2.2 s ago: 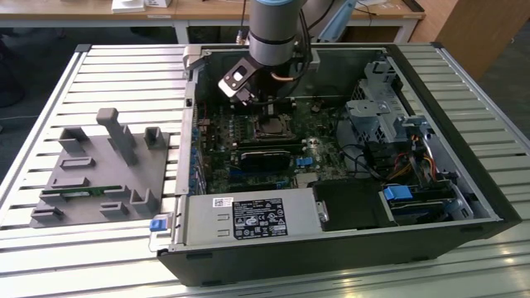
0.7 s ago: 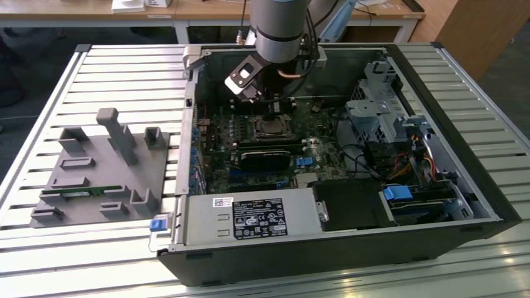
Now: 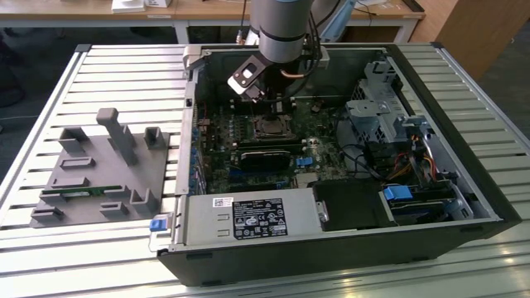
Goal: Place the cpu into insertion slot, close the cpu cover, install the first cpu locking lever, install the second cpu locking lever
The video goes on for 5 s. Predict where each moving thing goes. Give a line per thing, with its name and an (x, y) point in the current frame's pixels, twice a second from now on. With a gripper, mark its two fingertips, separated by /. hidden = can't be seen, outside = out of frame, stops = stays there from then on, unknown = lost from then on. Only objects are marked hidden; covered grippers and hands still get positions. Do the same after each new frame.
gripper: (270, 125)/(270, 124) (271, 125)/(271, 124) (271, 124)/(271, 123) (271, 123)/(271, 123) (271, 123)/(271, 122) (271, 122)/(271, 121) (271, 120)/(271, 120) (271, 117)/(271, 116) (272, 111)/(272, 110) stops

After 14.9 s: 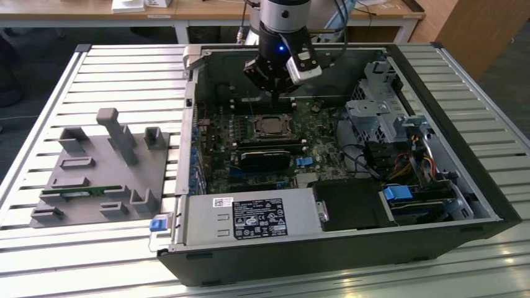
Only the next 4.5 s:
gripper: (274, 109)/(273, 109) (274, 110)/(273, 110) (273, 110)/(272, 110) (274, 110)/(273, 110) (270, 110)/(269, 110) (267, 110)/(266, 110) (267, 110)/(266, 110) (265, 110)/(264, 110) stops

